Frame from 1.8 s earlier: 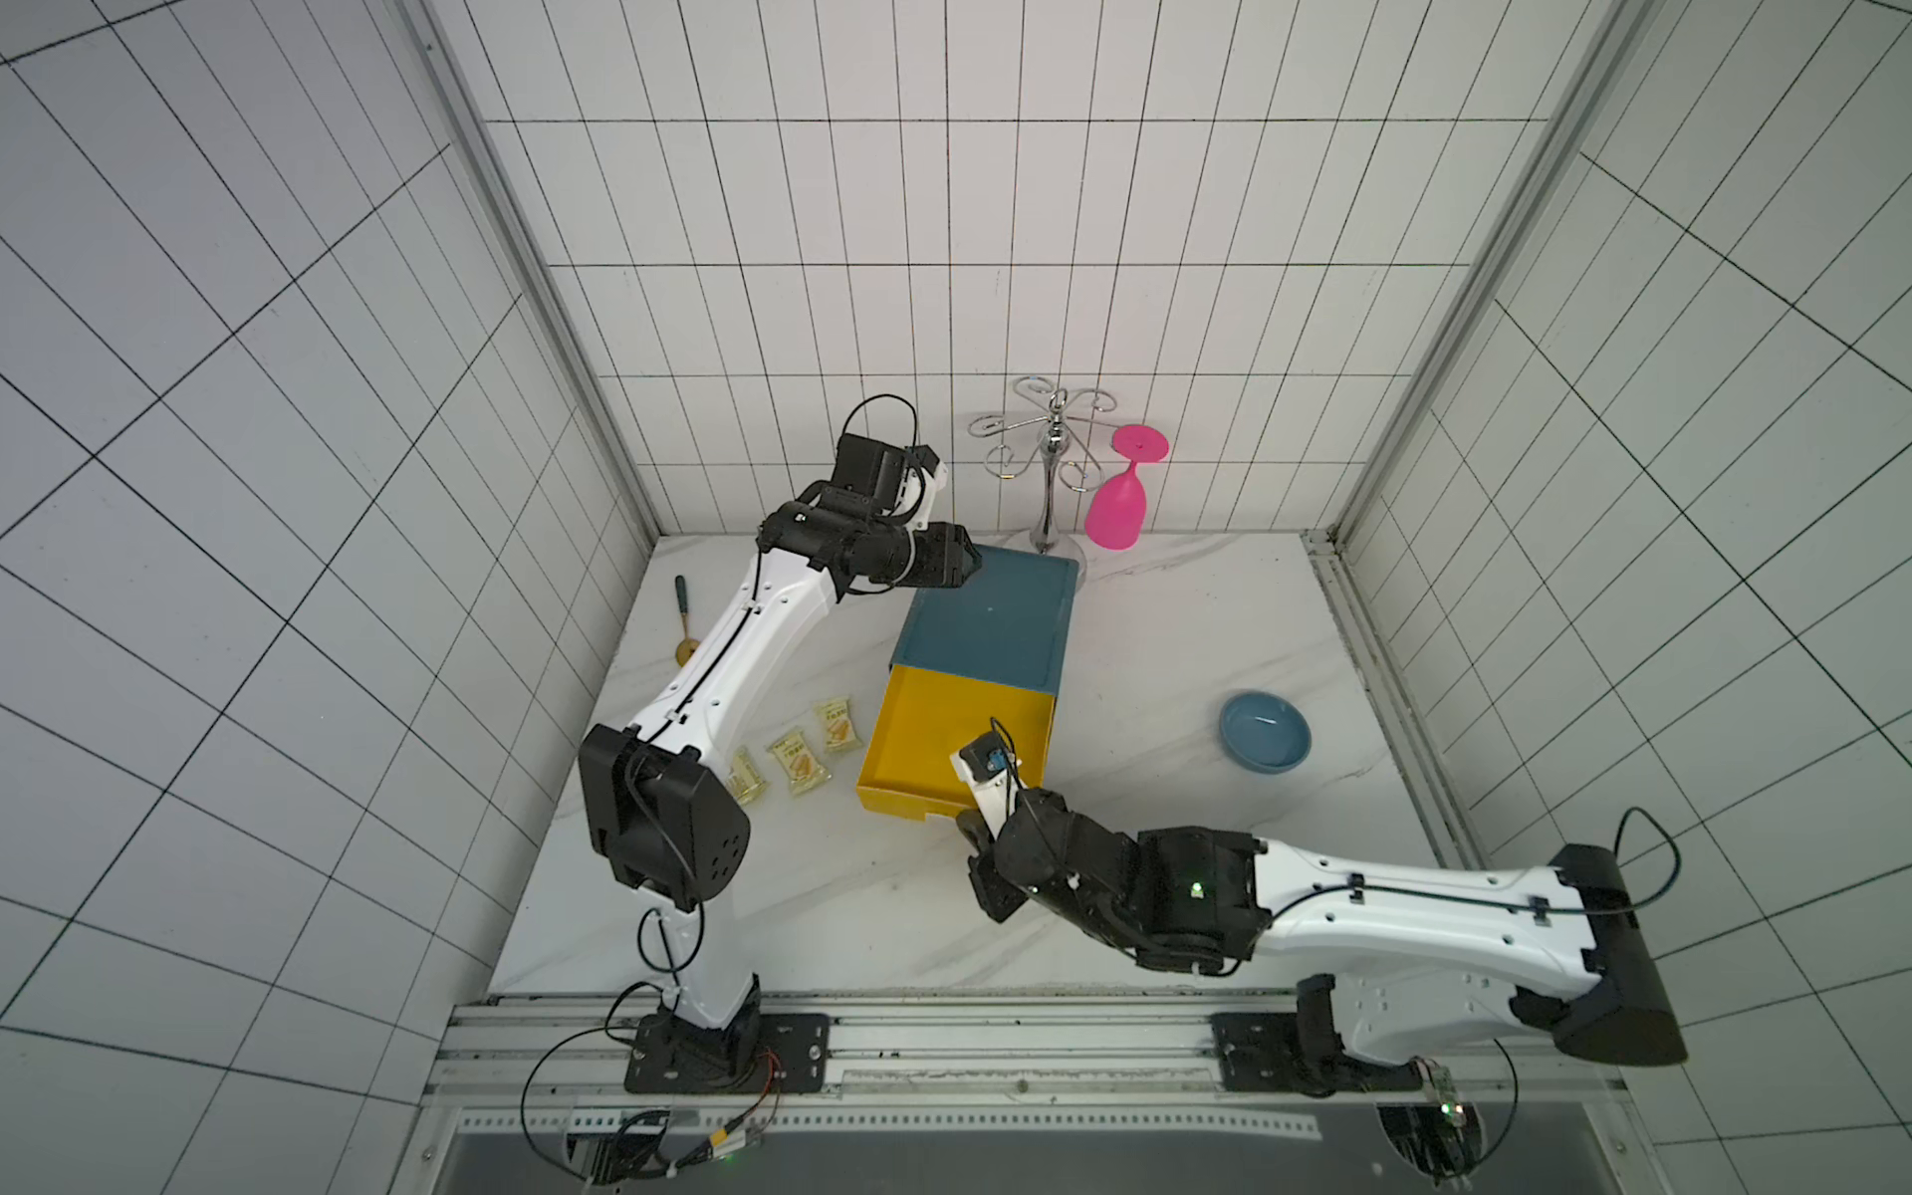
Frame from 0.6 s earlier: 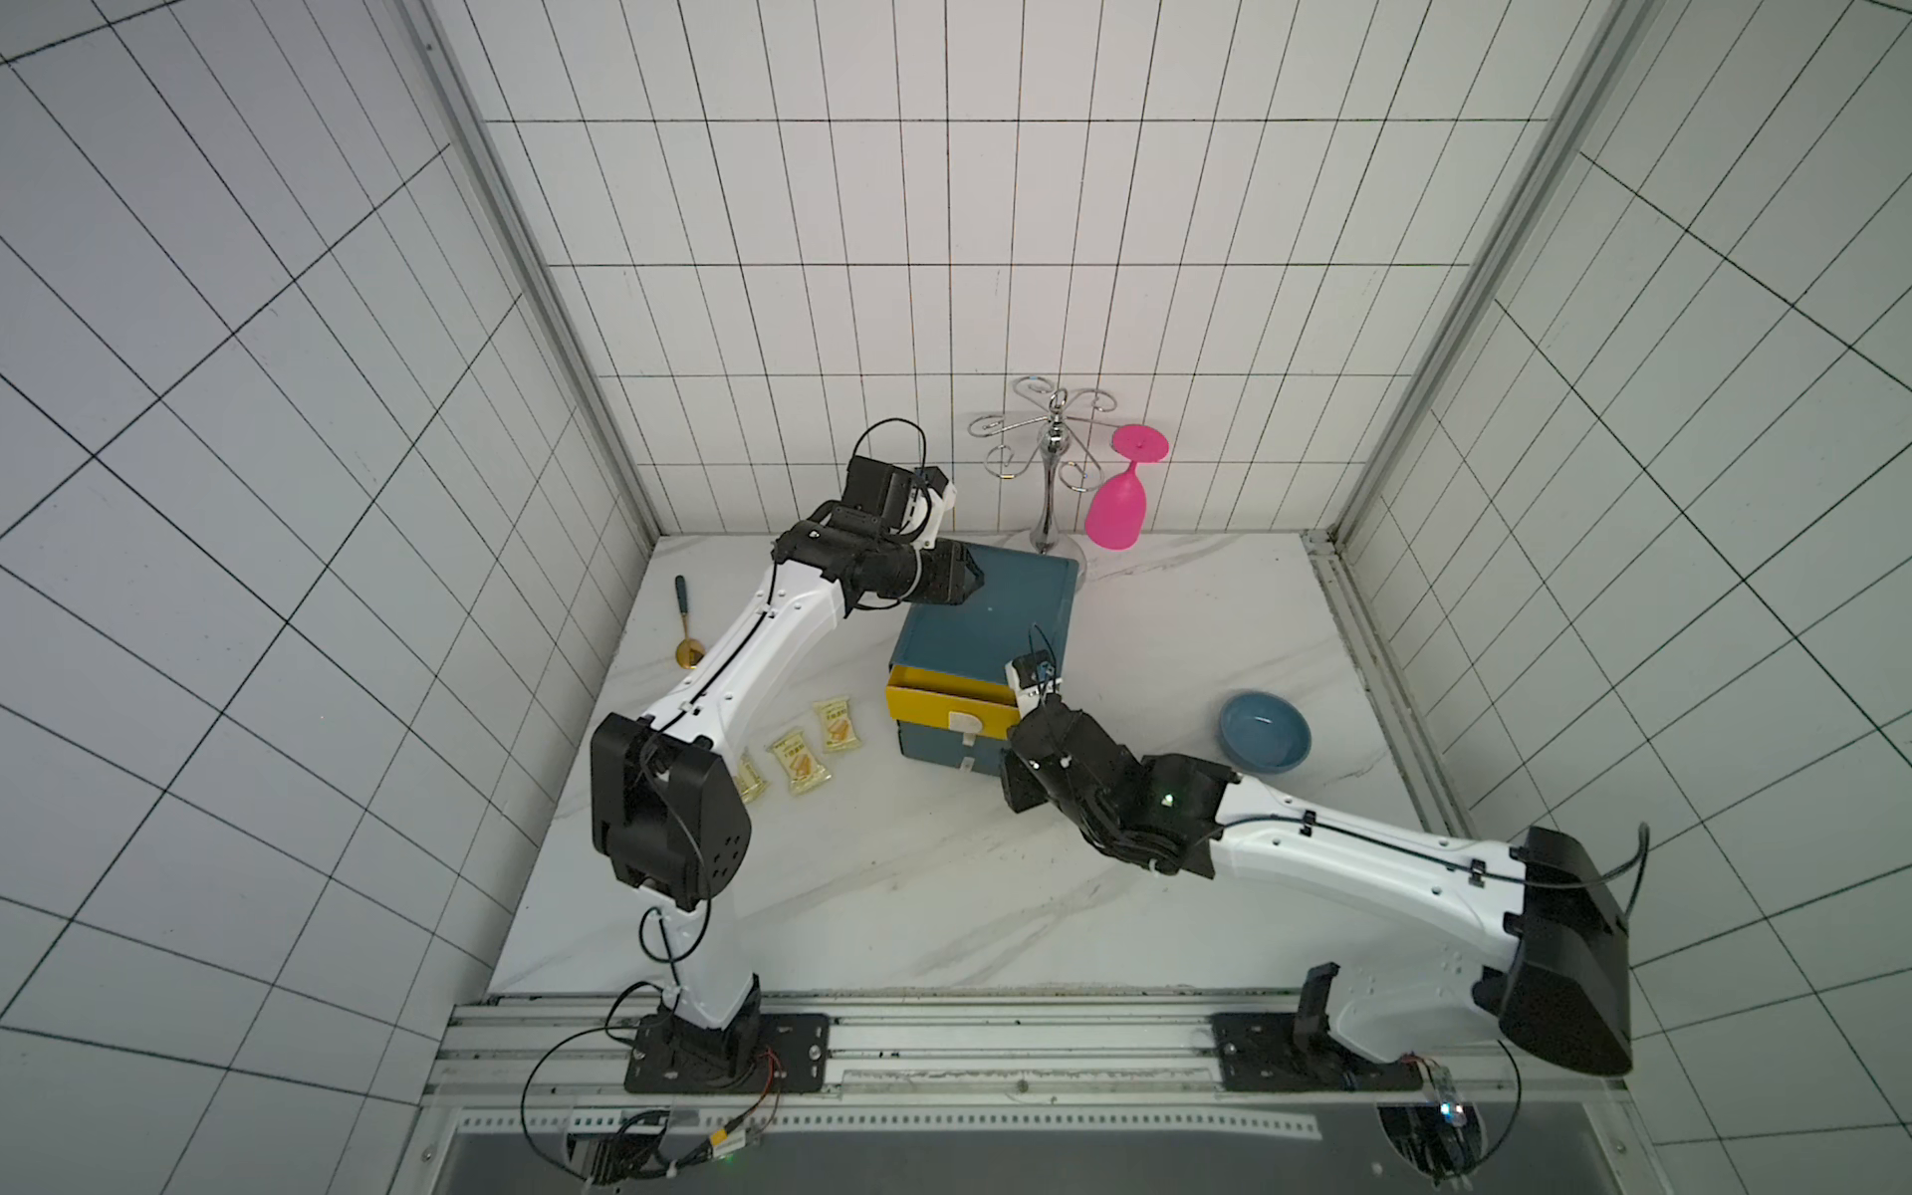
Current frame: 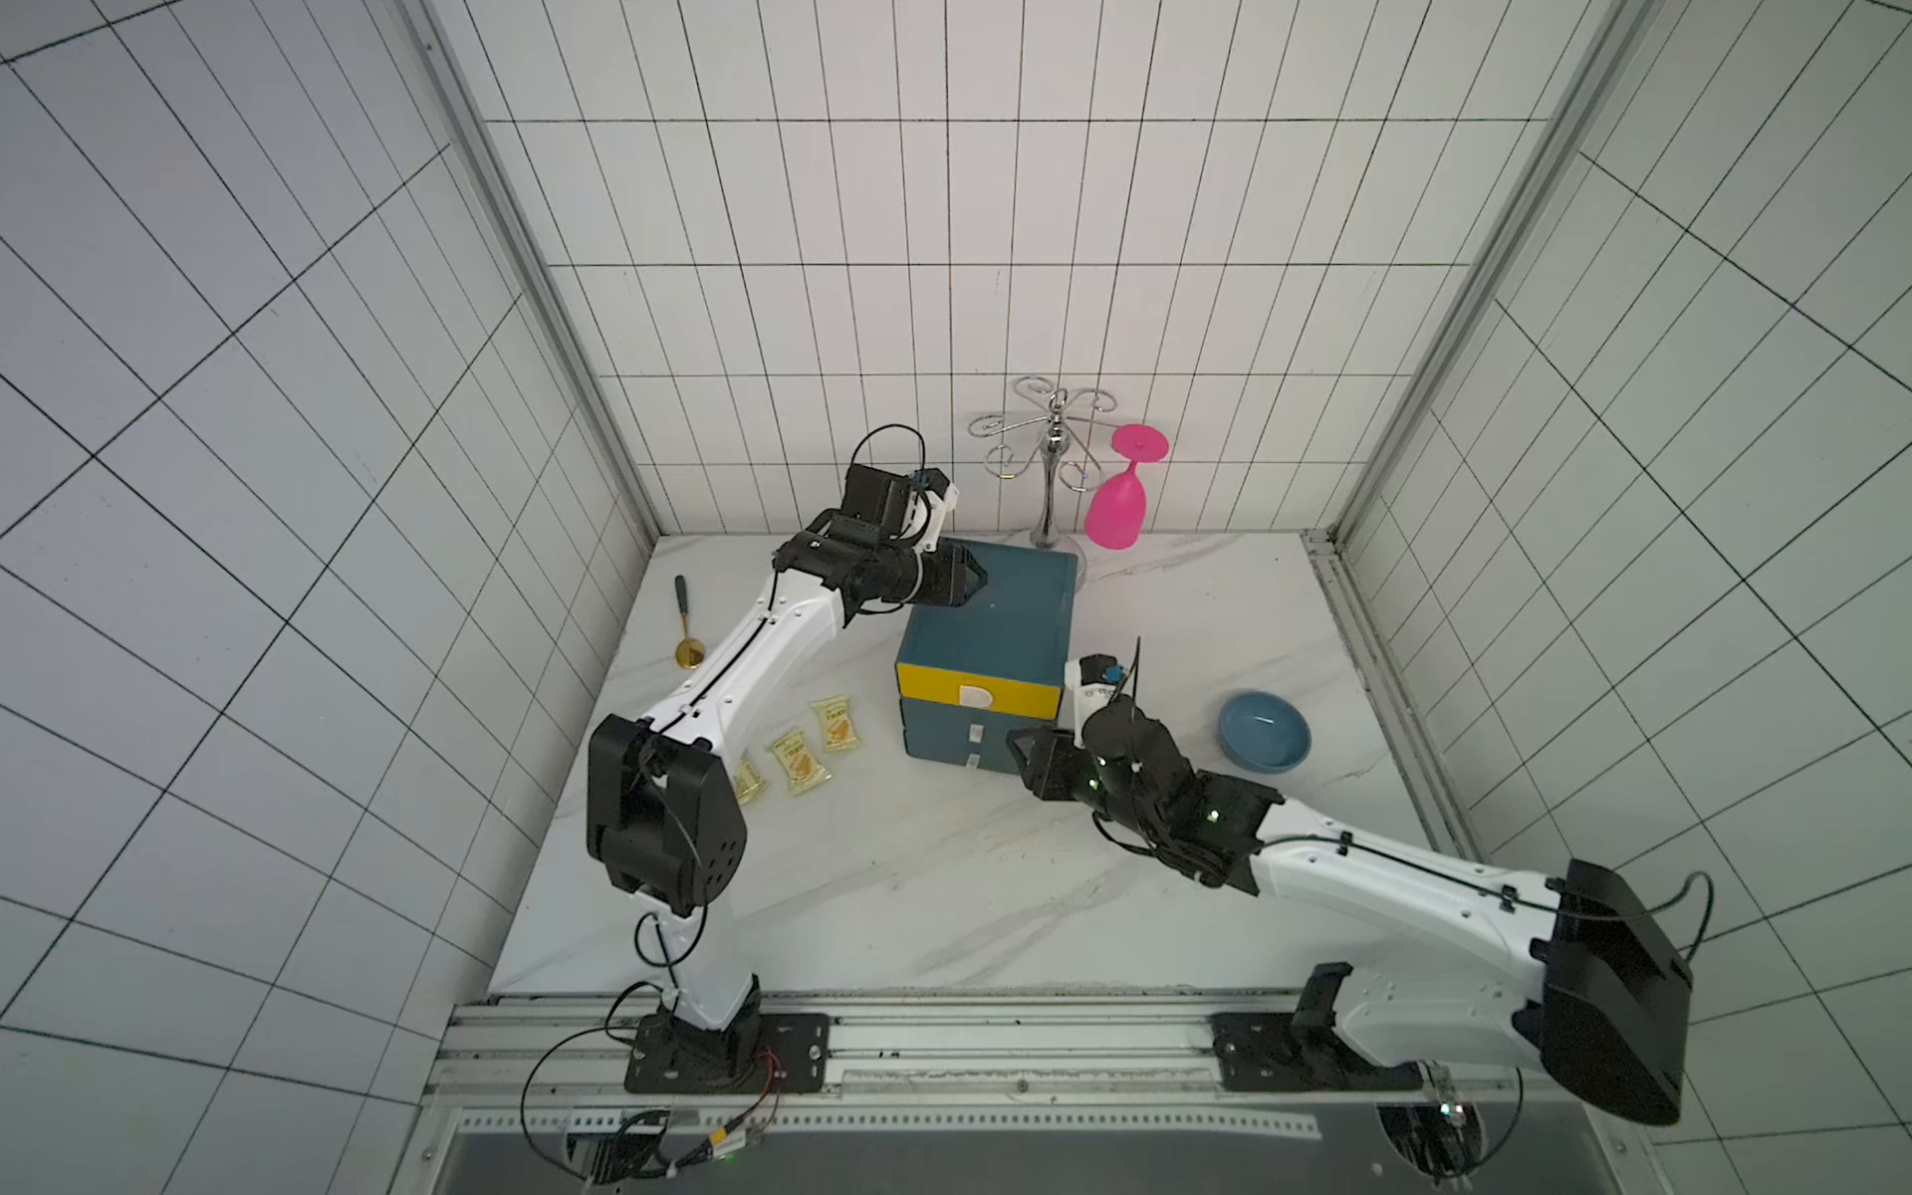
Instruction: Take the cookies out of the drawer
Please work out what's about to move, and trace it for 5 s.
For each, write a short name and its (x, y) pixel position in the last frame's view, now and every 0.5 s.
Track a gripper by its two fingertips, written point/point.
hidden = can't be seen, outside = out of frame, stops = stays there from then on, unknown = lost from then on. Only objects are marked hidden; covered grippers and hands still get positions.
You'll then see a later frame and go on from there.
teal drawer: (986, 696) (989, 690) (992, 687) (992, 687) (992, 687) (988, 684) (983, 683) (979, 708) (974, 745) stops
green cookie packet: hidden hidden hidden hidden hidden hidden hidden (1027, 717) (1022, 756) stops
green cookie packet: hidden hidden hidden hidden hidden hidden hidden (985, 726) (977, 762) stops
green cookie packet: hidden hidden hidden hidden hidden hidden hidden (931, 728) (923, 763) stops
robot's right gripper: (1005, 740)/(1030, 742) (966, 743)/(982, 759) (999, 715)/(1010, 732) (998, 716)/(1007, 733) (989, 709)/(997, 727) (988, 712)/(990, 718) (982, 717)/(983, 719) (977, 773)/(978, 775) (969, 813)/(970, 814) (978, 826)/(979, 827) (986, 807)/(997, 826)

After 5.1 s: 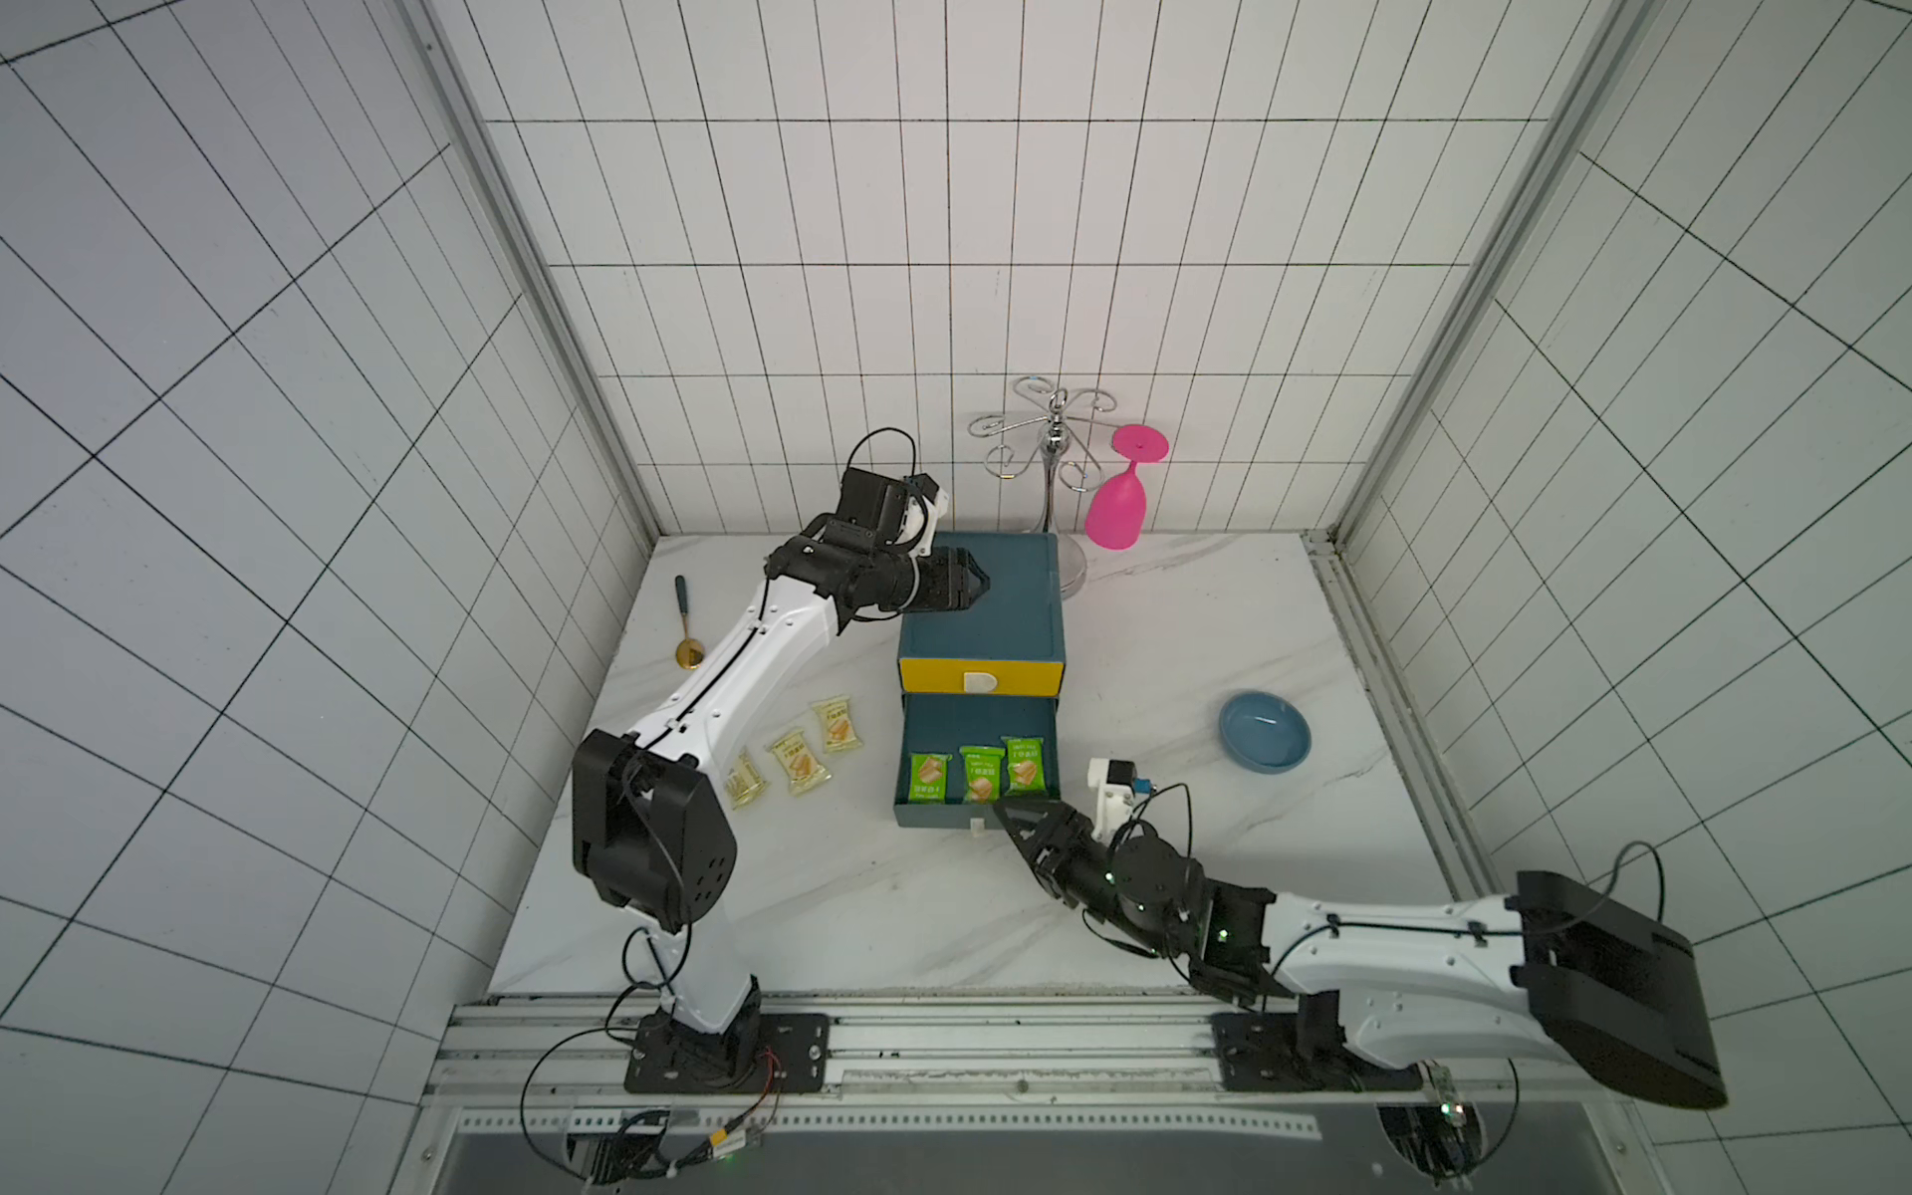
robot's right gripper: (995, 806)/(1008, 826) (1036, 765)/(1073, 784) (1013, 796)/(1064, 795) (1009, 779)/(1049, 776) (1007, 772)/(1043, 769) (1011, 772)/(1036, 769) (1021, 769)/(1042, 767) (1032, 759)/(1044, 757) (1033, 733)/(1043, 733) (1037, 734)/(1045, 733) (1021, 730)/(1029, 730)

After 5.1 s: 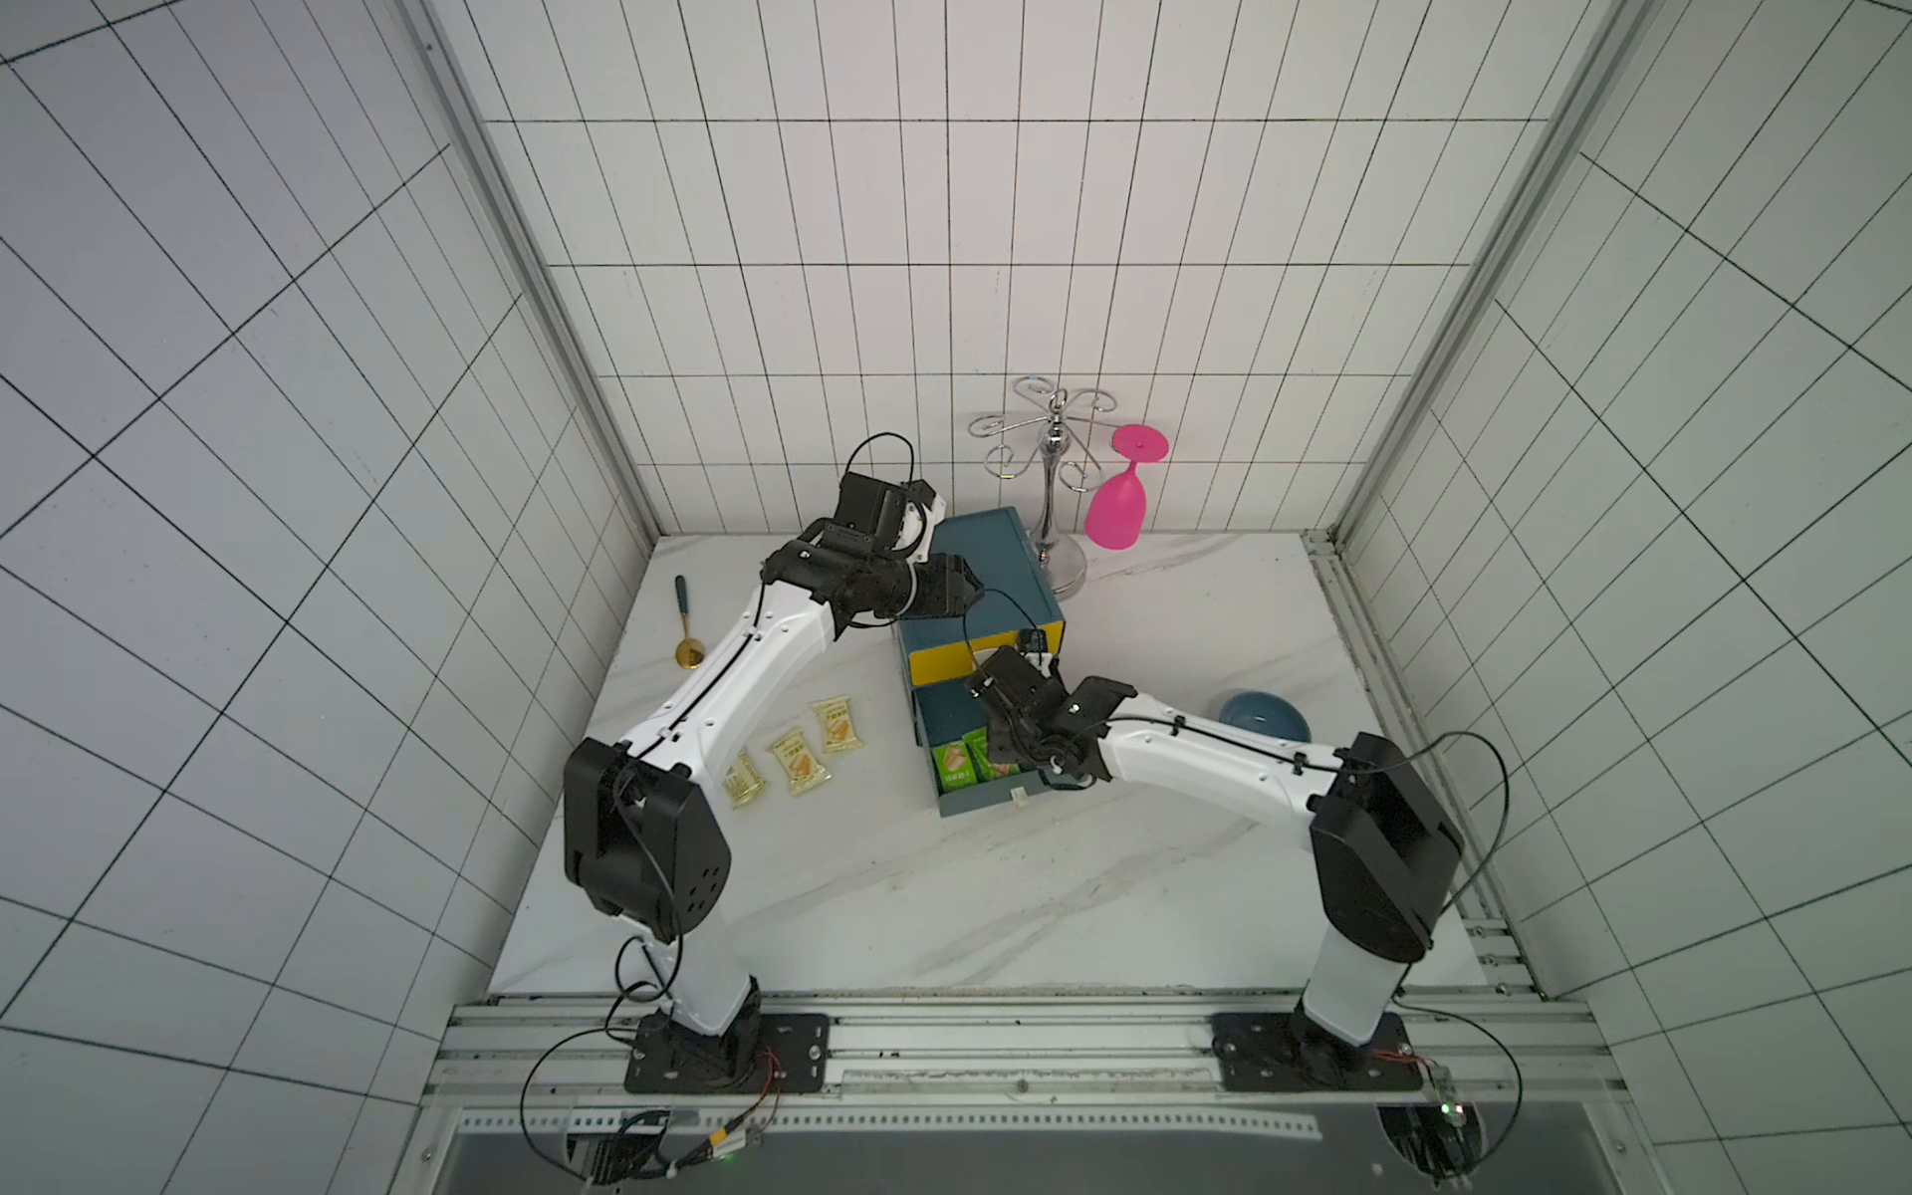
green cookie packet: hidden hidden (1010, 732) (1013, 707) (1016, 683) (1032, 669) (1101, 698) (1169, 726) stops
robot's left gripper: (948, 596)/(983, 593) (948, 596)/(983, 593) (948, 596)/(983, 593) (947, 596)/(982, 593) (947, 596)/(982, 593) (947, 596)/(982, 593) (951, 595)/(986, 592) (959, 601)/(998, 596) (941, 652)/(987, 651) (930, 743)/(978, 741) (935, 744)/(983, 747)
robot's right gripper: (1014, 730)/(1021, 730) (1004, 716)/(1022, 716) (1002, 734)/(1047, 729) (998, 744)/(1042, 734) (1010, 731)/(1035, 726) (1029, 684)/(1054, 681) (1177, 684)/(1200, 690) (1147, 682)/(1187, 696) (1083, 700)/(1117, 712) (1055, 724)/(1089, 733) (1088, 708)/(1123, 719)

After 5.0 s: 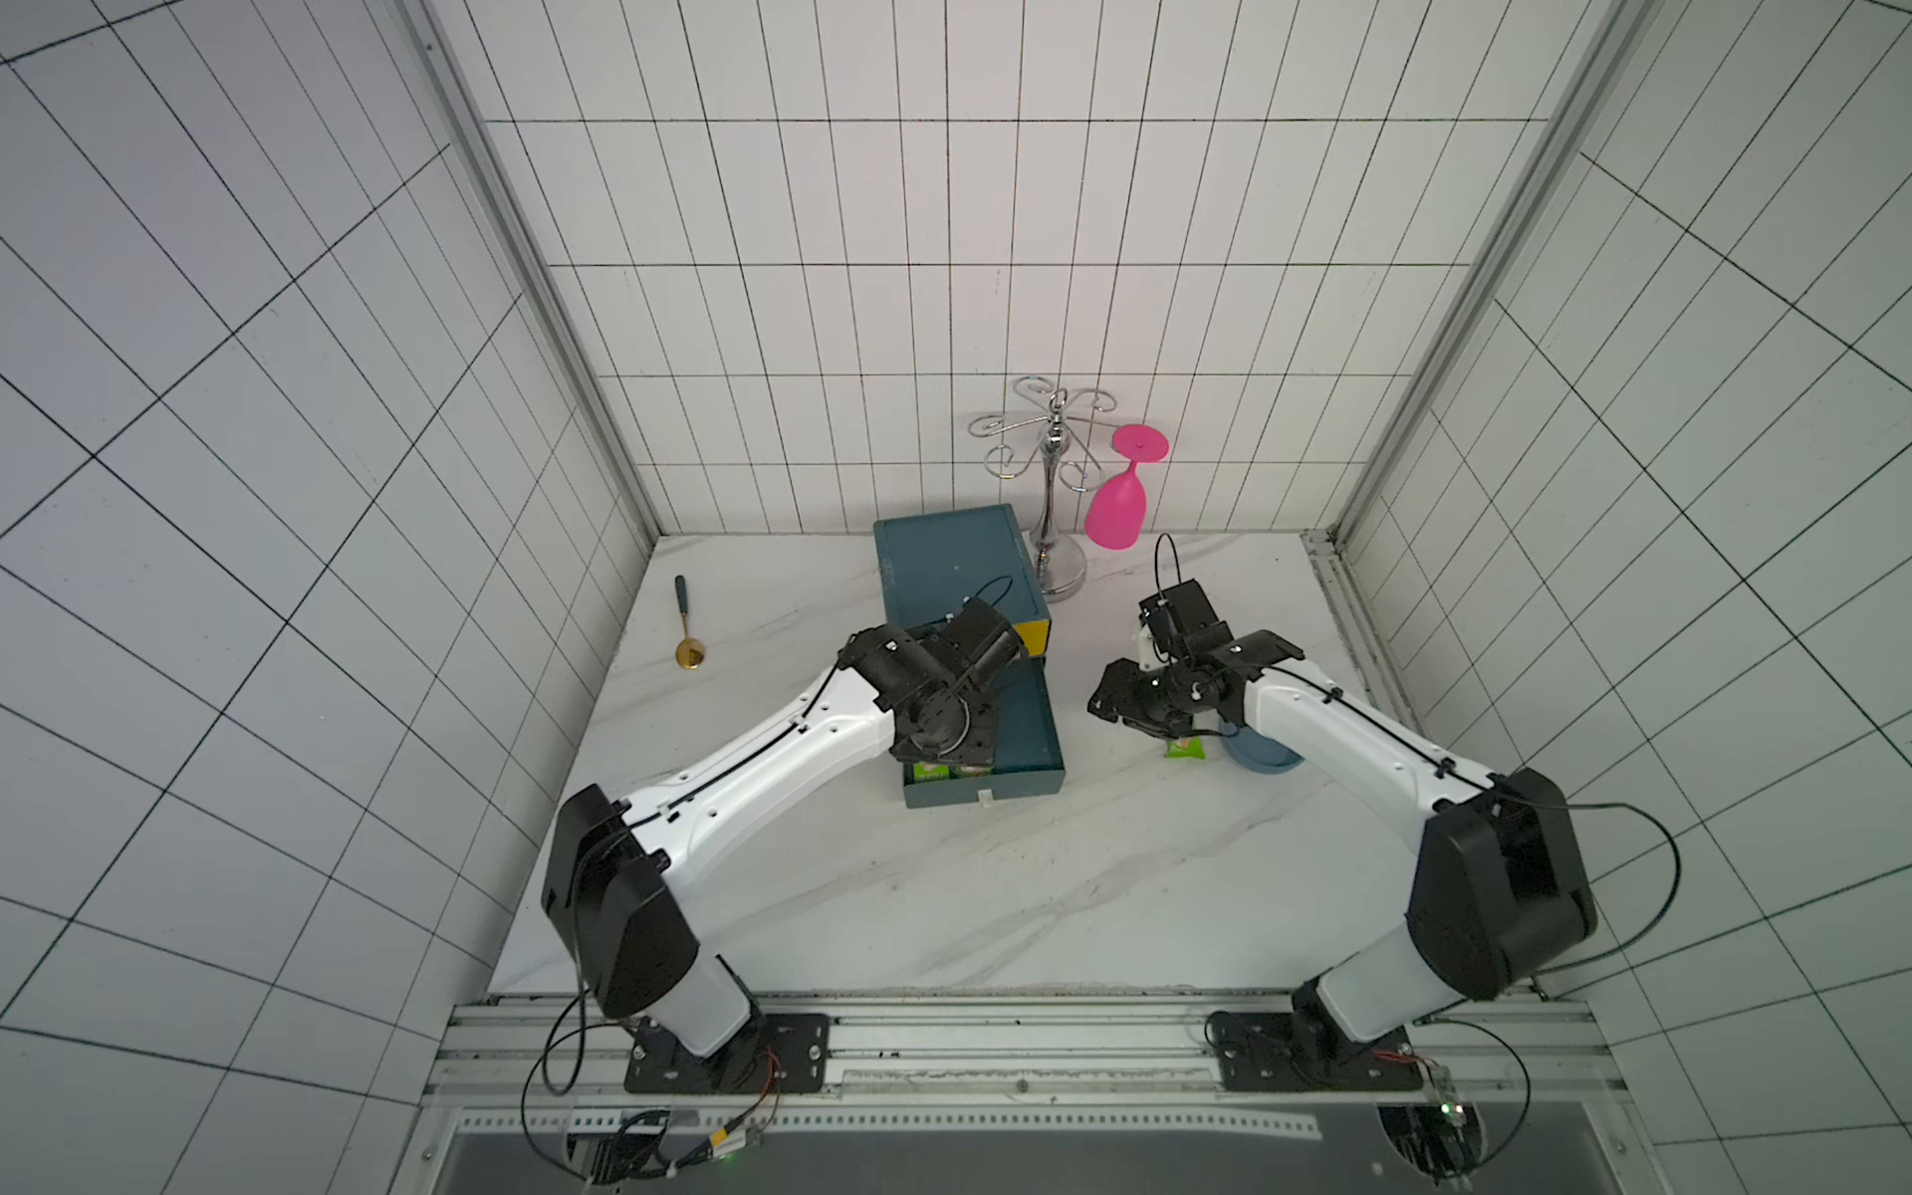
robot's left gripper: (935, 744)/(983, 747) (943, 748)/(987, 754) (968, 752)/(985, 755) (983, 738)/(984, 739) (942, 727)/(985, 732) (938, 734)/(982, 740) (945, 732)/(989, 738) (940, 737)/(987, 739) (942, 760)/(986, 763) (944, 756)/(985, 759) (966, 754)/(981, 755)

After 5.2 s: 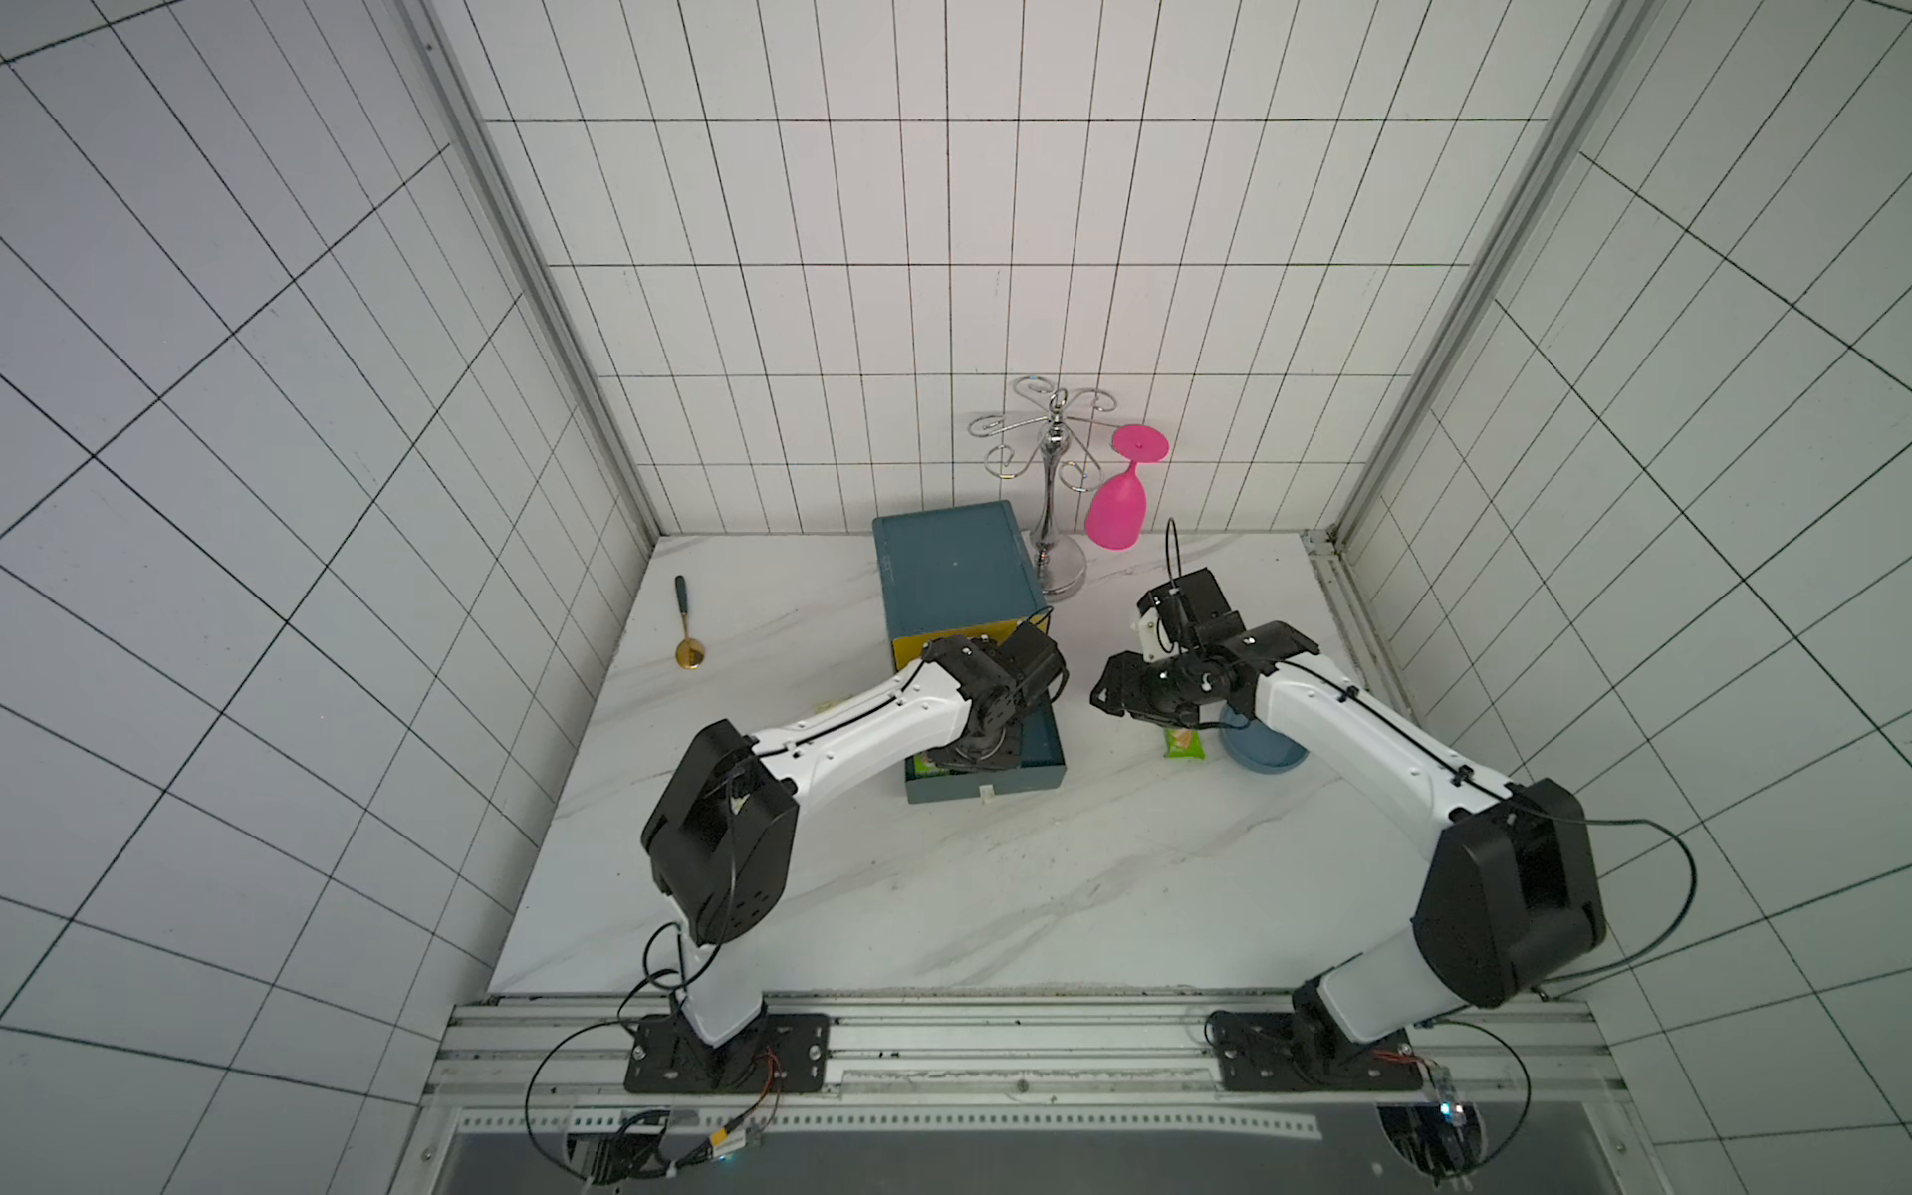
robot's left gripper: (971, 754)/(979, 755) (980, 752)/(980, 752) (984, 720)/(985, 720) (962, 698)/(977, 696) (964, 751)/(1007, 746) (960, 754)/(1006, 750) (969, 744)/(986, 743) (973, 728)/(976, 728) (948, 731)/(997, 727) (949, 729)/(1020, 722) (959, 737)/(1016, 732)

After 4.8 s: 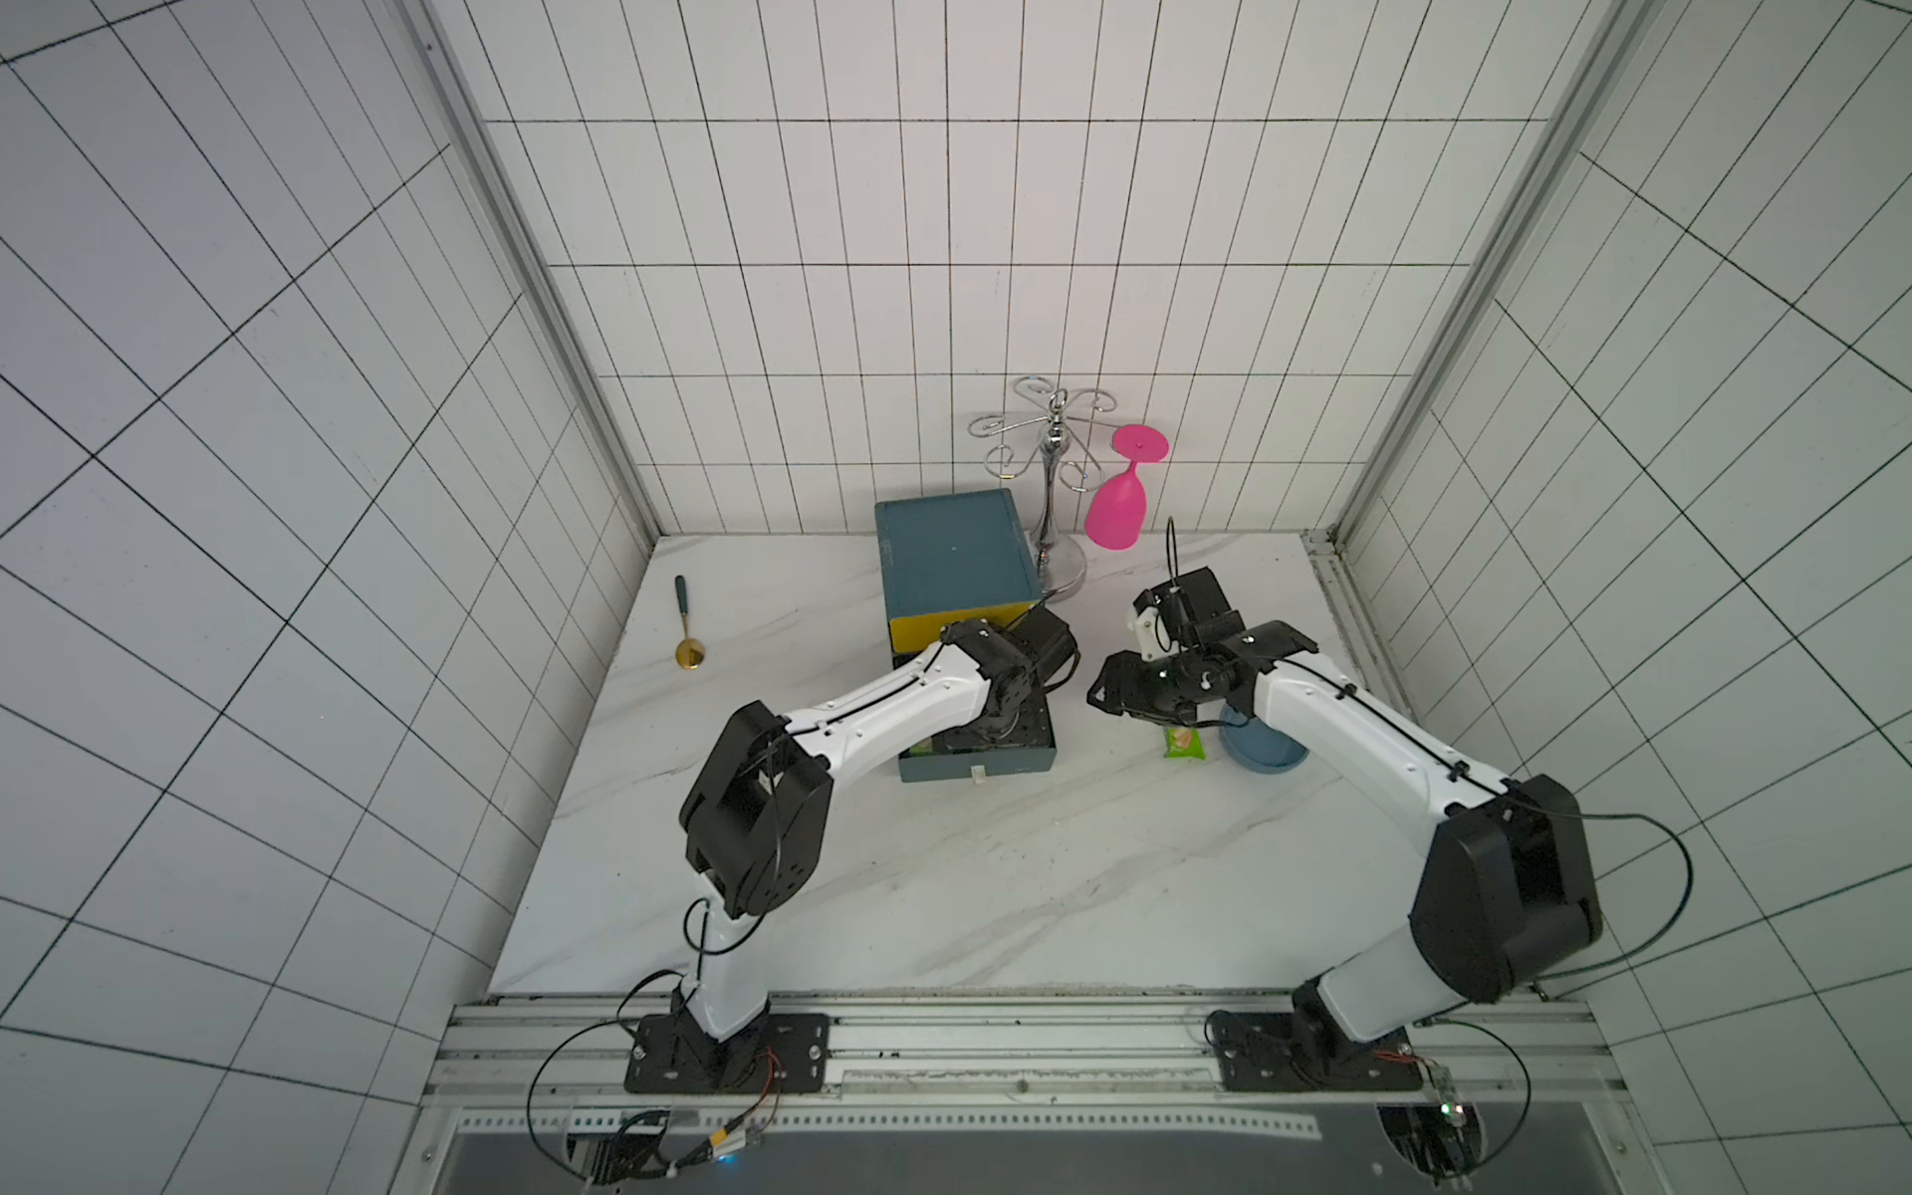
green cookie packet: hidden hidden hidden (980, 693) hidden (831, 813) stops
robot's left gripper: (953, 739)/(1021, 734) (974, 730)/(1001, 728) (971, 708)/(996, 706) (914, 676)/(941, 671) (810, 774)/(836, 765) (808, 809)/(840, 796) (816, 744)/(870, 715) (860, 752)/(896, 725) (877, 738)/(904, 715) stops
robot's right gripper: (1088, 698)/(1123, 706) (1087, 698)/(1122, 706) (1088, 698)/(1123, 705) (1095, 695)/(1130, 703) (1108, 673)/(1145, 682) (1051, 698)/(1090, 701) (975, 698)/(1018, 696) (955, 723)/(995, 721) (937, 734)/(976, 734) (920, 723)/(957, 724) (918, 723)/(955, 725)

